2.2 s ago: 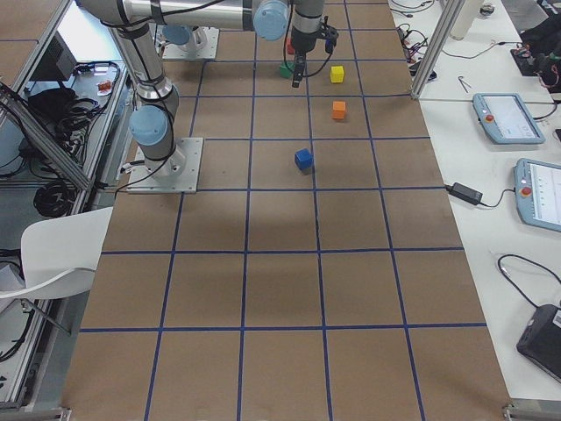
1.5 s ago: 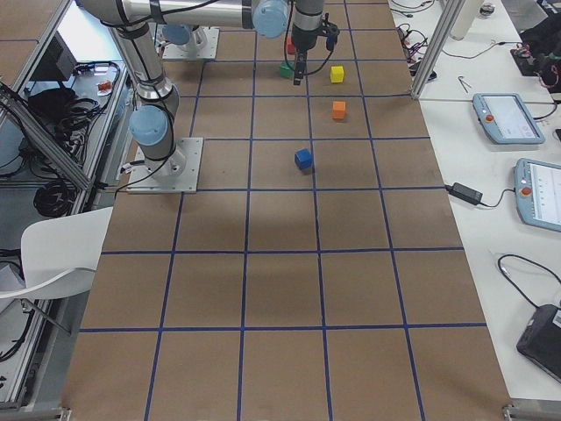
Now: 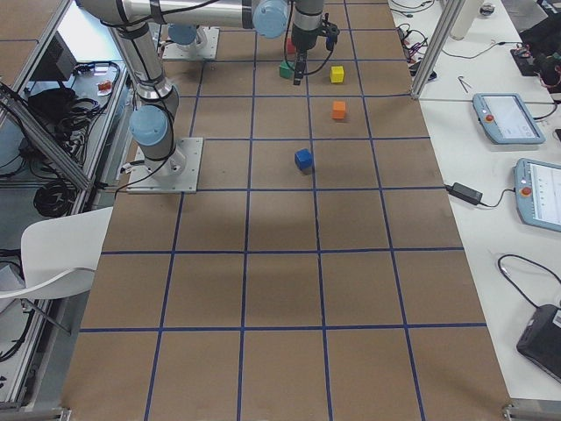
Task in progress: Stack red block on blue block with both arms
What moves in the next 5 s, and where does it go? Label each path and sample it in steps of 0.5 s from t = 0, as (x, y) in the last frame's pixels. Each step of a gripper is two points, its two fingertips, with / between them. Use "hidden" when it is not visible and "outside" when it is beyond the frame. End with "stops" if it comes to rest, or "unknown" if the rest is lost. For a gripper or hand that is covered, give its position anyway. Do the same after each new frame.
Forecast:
red block: (292, 46) (293, 46) (293, 45) (294, 45) hidden (308, 75) (311, 88) stops
robot's left gripper: (300, 11)/(303, 21) (292, 29)/(295, 40) (291, 36)/(293, 45) (297, 33)/(299, 40) (307, 31)/(309, 38) (307, 63)/(310, 70) (309, 81)/(313, 88) (320, 56)/(325, 67) (318, 7)/(320, 18) outside outside
robot's right gripper: (298, 66)/(297, 84) (298, 66)/(297, 84) (299, 66)/(298, 84) (299, 66)/(297, 84) (298, 67)/(297, 84) (299, 67)/(298, 84) (300, 66)/(298, 84) (299, 66)/(298, 83) (306, 65)/(305, 83) (312, 69)/(311, 87) (323, 70)/(321, 88)

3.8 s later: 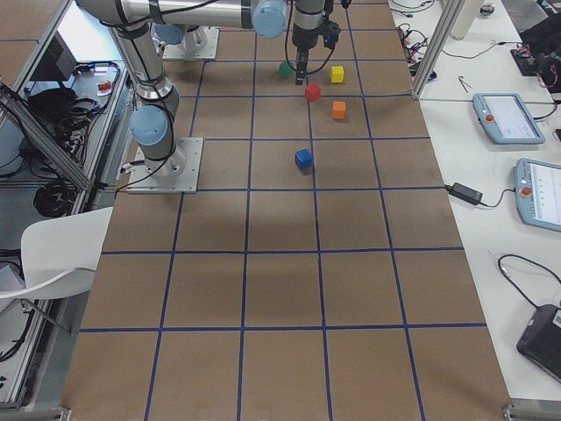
robot's left gripper: (322, 24)/(325, 35) outside outside outside stops
robot's right gripper: (302, 65)/(301, 83) (309, 68)/(308, 86) (321, 70)/(319, 88) (325, 70)/(320, 87) (326, 71)/(315, 85) (324, 77)/(312, 89) (322, 81)/(309, 92) (320, 84)/(307, 94) (319, 85)/(305, 95) (316, 87)/(308, 93) (323, 80)/(314, 86)

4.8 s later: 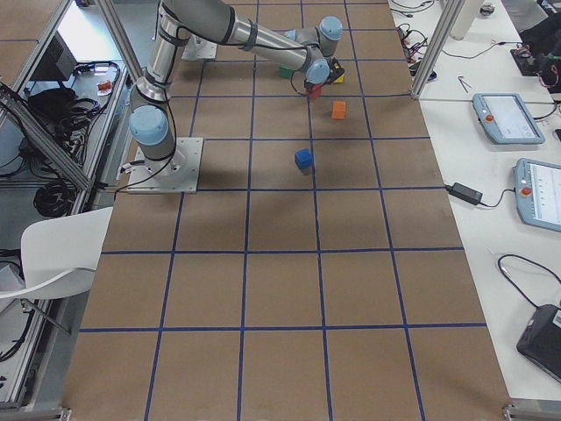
red block: (314, 89) (314, 90) (314, 91) (313, 98) (311, 119) (309, 131) (307, 144) (306, 147) stops
robot's right gripper: (318, 85)/(309, 91) (326, 76)/(318, 83) (323, 78)/(318, 87) (313, 92)/(312, 103) (312, 115)/(313, 127) (311, 128)/(314, 140) (306, 137)/(309, 148) (304, 142)/(307, 153) (304, 143)/(308, 154) (305, 143)/(308, 154) (304, 138)/(310, 156)

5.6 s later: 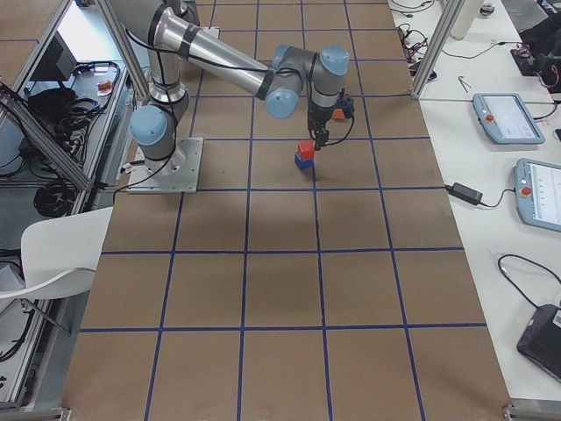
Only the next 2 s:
robot's right gripper: (313, 124)/(319, 143) (315, 87)/(318, 106) (309, 69)/(313, 87) (301, 64)/(303, 81) (296, 64)/(297, 81)

